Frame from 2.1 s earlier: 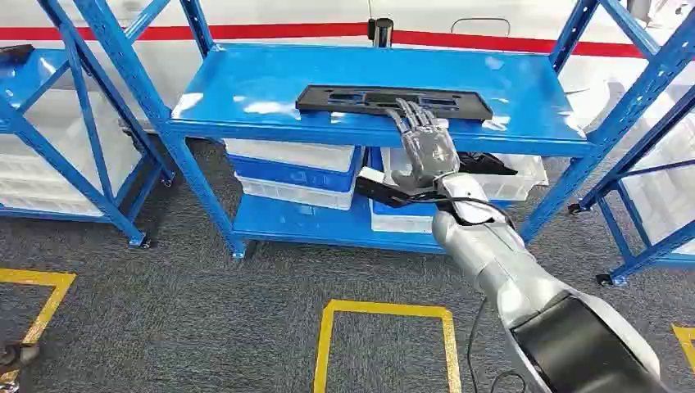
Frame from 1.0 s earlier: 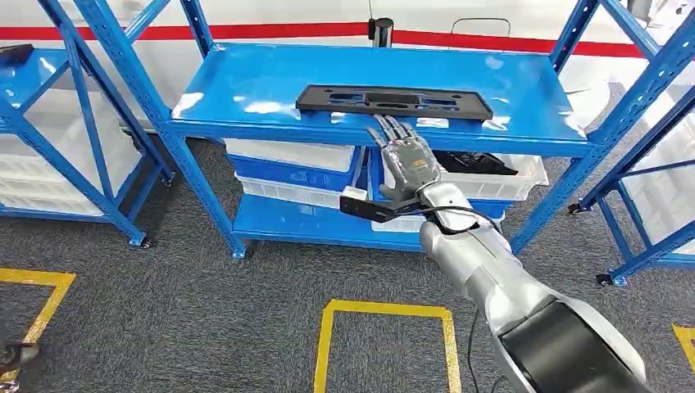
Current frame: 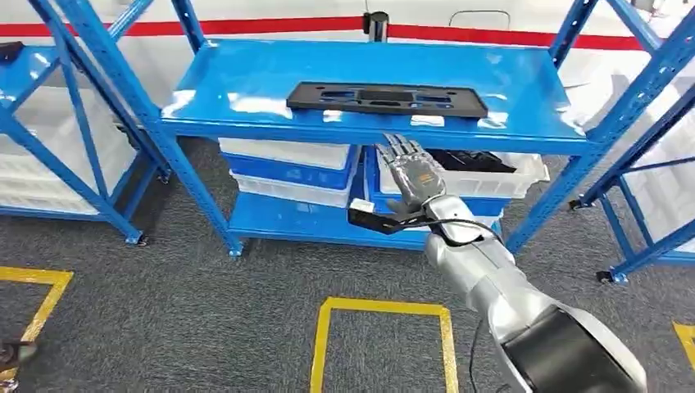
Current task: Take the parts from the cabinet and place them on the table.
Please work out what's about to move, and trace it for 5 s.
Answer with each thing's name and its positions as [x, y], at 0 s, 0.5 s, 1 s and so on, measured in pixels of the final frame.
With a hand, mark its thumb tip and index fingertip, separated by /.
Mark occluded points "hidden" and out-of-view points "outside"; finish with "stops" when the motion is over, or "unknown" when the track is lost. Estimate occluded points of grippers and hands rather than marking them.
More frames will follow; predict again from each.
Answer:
black license plate bracket: [387, 99] [385, 100] [383, 100] [381, 101] [368, 107] [349, 105] [364, 110] [366, 114] [368, 118] [376, 123] [386, 130]
right robot hand: [388, 201]/[377, 145] [387, 200]/[376, 144] [386, 200]/[375, 143] [386, 200]/[374, 142] [387, 198]/[376, 141] [388, 195]/[377, 140] [389, 195]/[378, 139] [385, 193]/[372, 136] [381, 191]/[366, 133] [369, 189]/[353, 130] [366, 190]/[350, 131]

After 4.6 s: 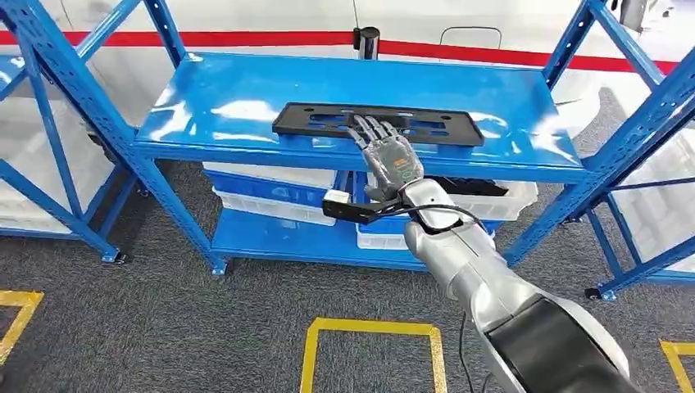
black license plate bracket: [378, 124] [388, 132] [399, 139] [404, 147] [394, 154] [406, 164] [388, 167] [397, 166] [358, 115] [345, 85] [361, 83]
right robot hand: [366, 189]/[350, 129] [366, 191]/[350, 131] [367, 193]/[350, 133] [370, 195]/[354, 136] [383, 197]/[369, 140] [394, 196]/[385, 140] [405, 193]/[398, 145] [409, 190]/[406, 158] [386, 143]/[371, 107] [382, 118]/[362, 76] [398, 117]/[378, 75]

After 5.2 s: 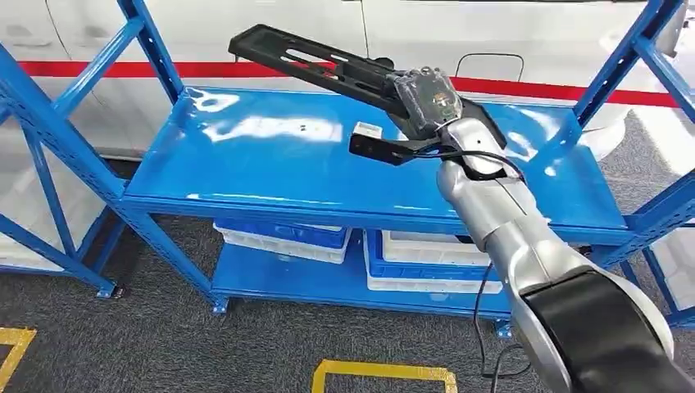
black license plate bracket: [370, 87] [377, 90] [383, 94] [384, 95] [384, 98] [385, 98] [387, 101] stops
right robot hand: [406, 120]/[387, 78] [410, 124]/[392, 82] [414, 127]/[397, 86] [415, 127]/[398, 87] [414, 130]/[398, 89] [415, 130]/[399, 88] [417, 132]/[400, 91] stops

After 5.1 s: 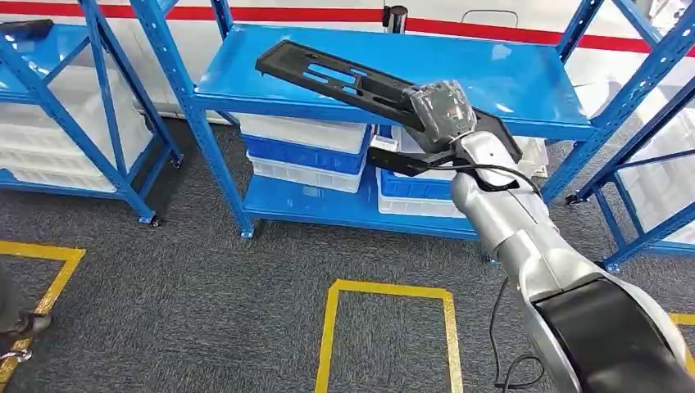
black license plate bracket: [390, 101] [366, 119] [331, 148] [330, 156] [329, 164] [327, 172] [324, 180] [322, 188] [320, 192] [326, 195] [315, 196]
right robot hand: [419, 131]/[403, 91] [402, 148]/[386, 110] [380, 174]/[363, 135] [388, 185]/[373, 145] [397, 195]/[383, 155] [400, 203]/[386, 162] [396, 206]/[381, 165] [391, 209]/[375, 168] [389, 210]/[371, 169] [391, 213]/[375, 174] [381, 214]/[364, 176]

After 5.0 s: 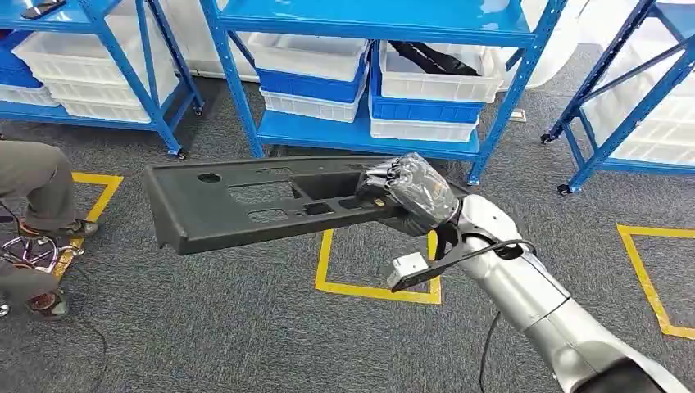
black license plate bracket: [315, 196] [312, 202] [309, 196] [312, 196] [295, 194] [301, 187] [304, 183] [301, 187] [294, 192] [277, 195] [270, 199]
right robot hand: [381, 214]/[364, 176] [378, 217]/[360, 180] [375, 215]/[357, 177] [373, 216]/[355, 179] [354, 214]/[334, 179] [355, 210]/[336, 176] [357, 207]/[338, 173] [353, 210]/[334, 176] [347, 214]/[328, 179] [335, 214]/[315, 180] [328, 218]/[306, 184]

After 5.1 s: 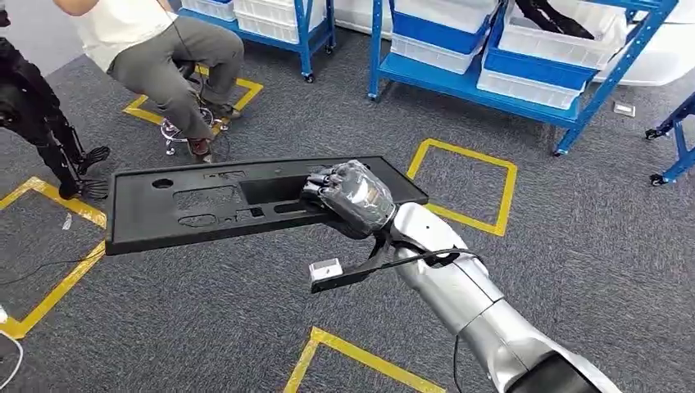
black license plate bracket: [268, 200] [271, 203] [263, 204] [262, 203] [258, 205] [265, 207] [260, 208] [262, 207] [254, 206] [260, 207] [258, 211]
right robot hand: [327, 218]/[304, 185] [328, 221]/[306, 189] [319, 221]/[298, 189] [319, 220]/[296, 188] [316, 223]/[293, 191] [321, 225]/[300, 193] [316, 226]/[294, 193] [318, 225]/[296, 192] [312, 224]/[289, 191] [316, 225]/[294, 192] [315, 228]/[293, 195]

